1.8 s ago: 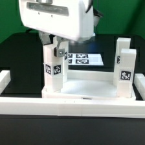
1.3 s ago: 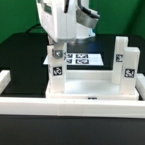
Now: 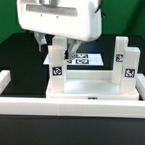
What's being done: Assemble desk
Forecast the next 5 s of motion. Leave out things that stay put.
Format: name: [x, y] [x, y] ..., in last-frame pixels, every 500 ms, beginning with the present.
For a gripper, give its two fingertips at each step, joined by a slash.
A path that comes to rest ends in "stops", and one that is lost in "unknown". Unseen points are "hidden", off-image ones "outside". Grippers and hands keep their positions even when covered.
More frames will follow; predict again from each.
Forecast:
white desk leg: [57, 69] [56, 69] [55, 69] [54, 69] [54, 69] [54, 70] stops
white desk top: [91, 86] [90, 86] [89, 86] [88, 87] [88, 87] stops
white desk leg: [130, 71] [128, 71] [127, 71] [126, 72] [126, 72] [127, 72] stops
white desk leg: [60, 59] [59, 59] [57, 59] [57, 59] [57, 59] stops
gripper: [46, 52]/[68, 58] [41, 53]/[70, 56] [39, 54]/[70, 55] [47, 55]/[61, 55] [48, 54]/[60, 56] [49, 54]/[58, 57] [52, 54]/[55, 57] [53, 53]/[55, 59] [50, 52]/[61, 59] [45, 53]/[66, 59] [43, 54]/[72, 58]

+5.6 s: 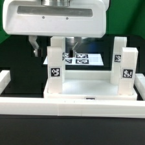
white desk leg: [118, 61] [118, 61] [118, 61] [117, 60] [118, 61] [120, 61] [120, 62] stops
gripper: [42, 55]/[68, 56] [48, 56]/[62, 56] [47, 55]/[59, 57] [49, 55]/[57, 57] [52, 55]/[54, 58] [51, 53]/[57, 59] [47, 54]/[65, 60] [44, 55]/[71, 59] [41, 56]/[71, 58] [44, 56]/[63, 56] [47, 56]/[61, 56]

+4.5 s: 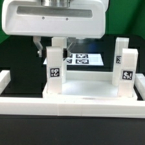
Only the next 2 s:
white desk leg: [55, 70] [54, 70] [54, 69] [56, 67] [58, 66]
white desk top: [90, 88] [90, 88] [90, 88] [93, 87] [95, 87]
white desk leg: [120, 62] [121, 62] [122, 62] [127, 62] [128, 63]
white desk leg: [59, 60] [60, 59] [61, 59] [66, 57] [68, 57]
gripper: [44, 56]/[63, 56] [47, 56]/[61, 56] [47, 55]/[59, 57] [51, 52]/[62, 55] [50, 45]/[73, 50]

